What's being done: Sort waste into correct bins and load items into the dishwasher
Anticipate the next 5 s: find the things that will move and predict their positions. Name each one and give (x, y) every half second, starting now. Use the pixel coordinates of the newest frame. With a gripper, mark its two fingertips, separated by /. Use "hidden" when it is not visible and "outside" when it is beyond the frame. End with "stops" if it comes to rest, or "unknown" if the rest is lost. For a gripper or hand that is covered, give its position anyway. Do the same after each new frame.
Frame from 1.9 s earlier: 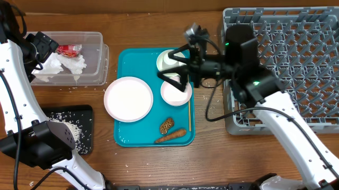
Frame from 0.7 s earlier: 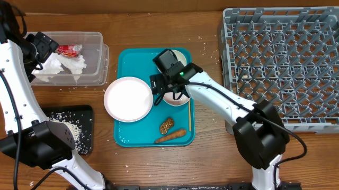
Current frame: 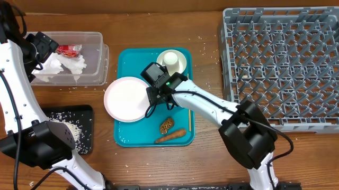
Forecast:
small pink bowl: (176, 91) (176, 91) (176, 91) (176, 91) (181, 83) (225, 57) (289, 38) (276, 40) (276, 43) (280, 45) (285, 49)
robot's right gripper: (154, 97)/(169, 93) (161, 95)/(167, 93) (154, 91)/(164, 88) (161, 99)/(165, 97) (161, 90)/(161, 90) (214, 49)/(214, 49) (300, 22)/(300, 22) (271, 27)/(271, 27) (276, 34)/(276, 34) (281, 37)/(281, 37) (294, 43)/(295, 45)

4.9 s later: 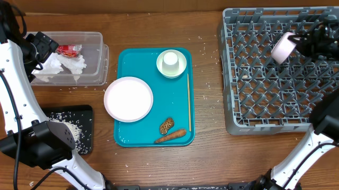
small pink bowl: (284, 47) (287, 57) (290, 65) stops
white cup: (171, 62) (171, 62) (171, 62) (171, 62) (171, 62) (171, 62) (171, 62) (171, 62) (200, 41) (288, 25) (331, 57)
robot's right gripper: (289, 40)/(289, 41) (316, 61)/(320, 68) (305, 51)/(310, 58) (191, 39)/(215, 41) (160, 52)/(185, 51) (160, 56)/(184, 55) (159, 61)/(181, 61) (164, 63)/(179, 63) (186, 41)/(201, 44) (300, 8)/(315, 20) outside

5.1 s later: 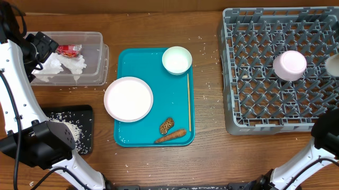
white cup: (336, 65) (316, 76) stops
robot's right gripper: outside (330, 52)/outside (307, 26)/(328, 45) (323, 60)/(324, 60) (320, 69)/(320, 69) (336, 79)/(336, 79) (330, 54)/(330, 54) (208, 29)/(222, 33) (153, 69)/(170, 65) (160, 69)/(172, 65) (160, 72)/(169, 69)

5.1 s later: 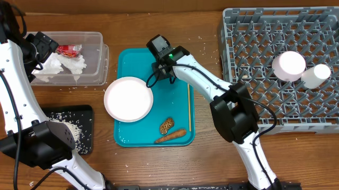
small greenish-white bowl: (177, 61) (177, 54) (234, 21) (266, 12) (272, 19) (279, 24) (284, 35) (288, 37) stops
robot's right gripper: (161, 72)/(169, 70) (163, 60)/(163, 60) (221, 7)/(221, 7) (278, 3)/(278, 3) (271, 13)/(271, 13) (294, 17)/(294, 19) (313, 24)/(313, 25) (336, 16)/(338, 20) (305, 8)/(310, 13) (296, 30)/(301, 34) (293, 36)/(293, 36)

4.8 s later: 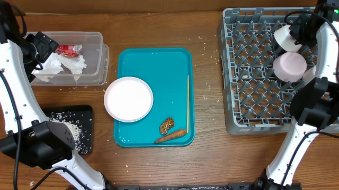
robot's right gripper: (294, 35)/(296, 37) (286, 40)/(286, 40) (292, 27)/(292, 27) (285, 33)/(286, 34) (278, 35)/(278, 35) (260, 20)/(263, 21) (177, 61)/(201, 59) (156, 94)/(179, 88) (165, 101)/(185, 95) (174, 97)/(189, 93) (177, 101)/(191, 98)

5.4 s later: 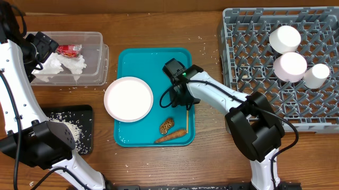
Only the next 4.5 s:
wooden chopstick: (188, 104) (185, 104) (193, 76) (237, 38) (241, 41) hidden hidden hidden hidden hidden
pale pink plate: (128, 99) (128, 99) (128, 99) (128, 99) (128, 99) (128, 99) (128, 99) (128, 99) (128, 99) (137, 89)
robot's right gripper: (177, 103)/(189, 101) (184, 102)/(185, 102) (187, 83)/(187, 83) (241, 28)/(241, 28) (244, 31)/(250, 31) (237, 37)/(246, 37) (174, 47)/(196, 46) (143, 88)/(156, 85) (146, 99)/(159, 95) (158, 89)/(158, 89)

